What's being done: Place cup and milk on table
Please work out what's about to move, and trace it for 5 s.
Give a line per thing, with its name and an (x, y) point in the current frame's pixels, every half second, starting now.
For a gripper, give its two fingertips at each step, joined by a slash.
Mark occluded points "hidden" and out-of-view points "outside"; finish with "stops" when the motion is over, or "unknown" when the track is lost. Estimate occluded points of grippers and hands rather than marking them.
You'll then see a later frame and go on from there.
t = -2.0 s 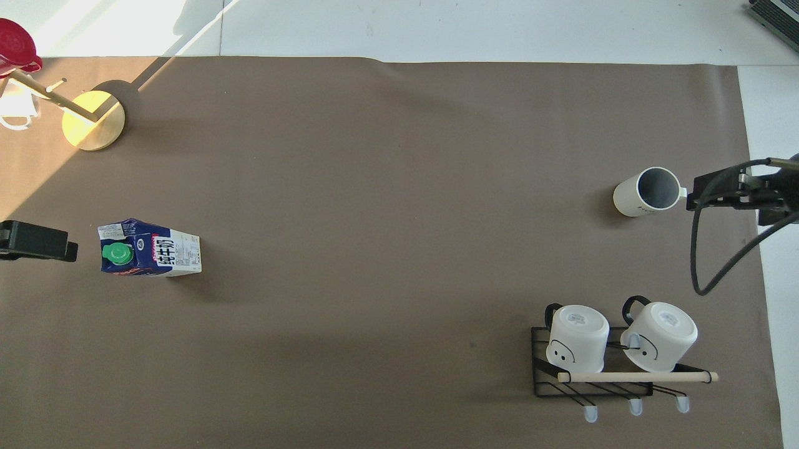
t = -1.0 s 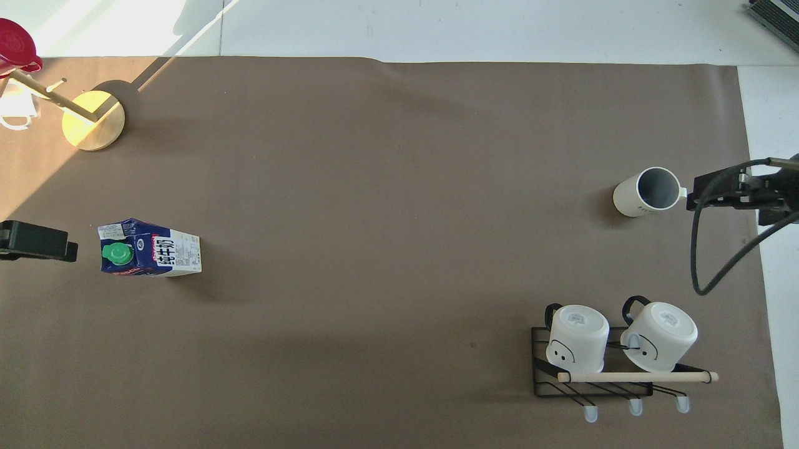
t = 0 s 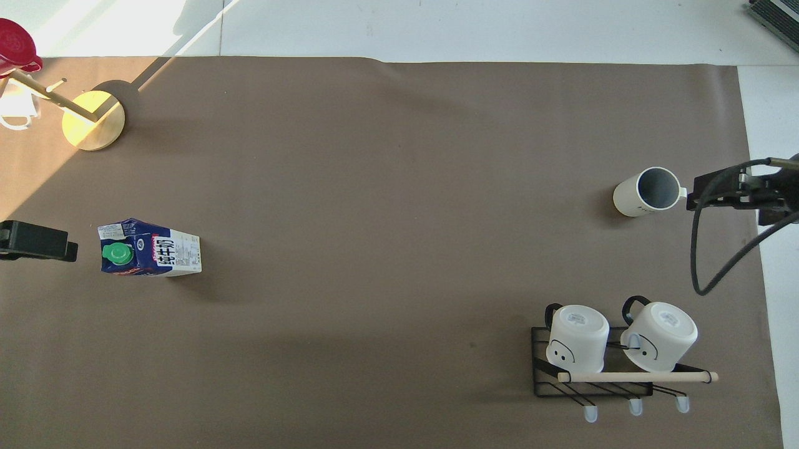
white cup with dark interior: (648, 192) (648, 192) (648, 192) (648, 192) (648, 192) (648, 192) (648, 192) (648, 192) (646, 191) (571, 189) hidden
robot's right gripper: (759, 216)/(692, 202) (759, 216)/(692, 202) (760, 220)/(692, 206) (756, 195)/(690, 182) (726, 177)/(669, 170) (681, 183)/(632, 178) (659, 185)/(614, 180) (643, 188)/(612, 186) (630, 183)/(628, 183) (567, 175)/(564, 175) (465, 200)/(462, 200)

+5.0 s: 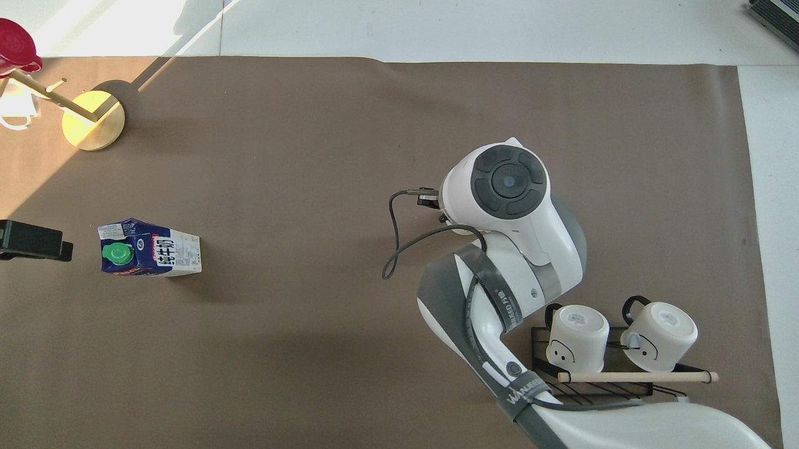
blue milk carton with green cap: (150, 248) (150, 248) (150, 248) (150, 248) (150, 248) (150, 248) (150, 248) (149, 248) (147, 249) (168, 244) (221, 232)
robot's left gripper: (60, 252)/outside (40, 249)/outside (43, 255)/outside (102, 253)/(36, 260) (141, 248)/(80, 249) (143, 252)/(87, 247) (151, 253)/(96, 247) (139, 251)/(97, 245) (137, 251)/(107, 246) (145, 238)/(118, 236) (222, 227)/(196, 229)
robot's right gripper: (458, 203)/(455, 202) (387, 221)/(385, 220) (351, 235)/(349, 234) (349, 243)/(347, 242) (359, 245)/(347, 243) (374, 233)/(326, 221) (464, 204)/(413, 181) (620, 201)/(558, 179) (750, 189)/(677, 177) (786, 200)/(708, 190) (772, 204)/(696, 194)

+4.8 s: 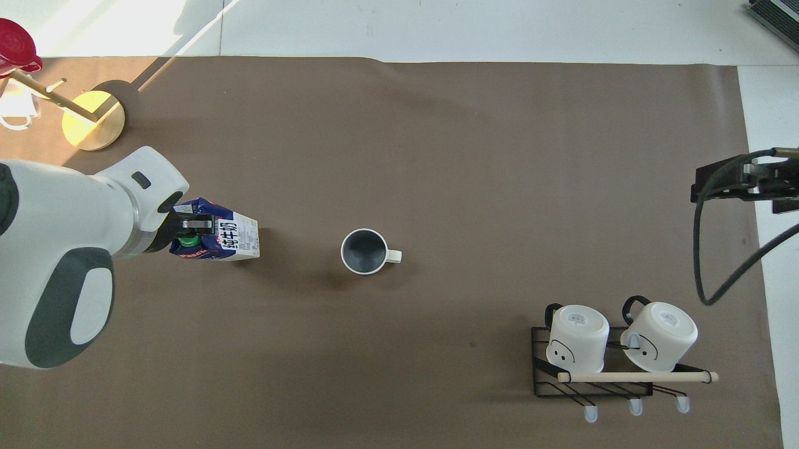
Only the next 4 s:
blue milk carton with green cap: (215, 231) (233, 233) (271, 237) stops
robot's left gripper: (204, 227)/(176, 228) (252, 231)/(227, 233) (270, 230)/(245, 233) (278, 230)/(238, 235) (272, 227)/(214, 232) (187, 208)/(117, 209) (110, 214)/(31, 214) (83, 215)/(2, 216) (85, 215)/(4, 217)

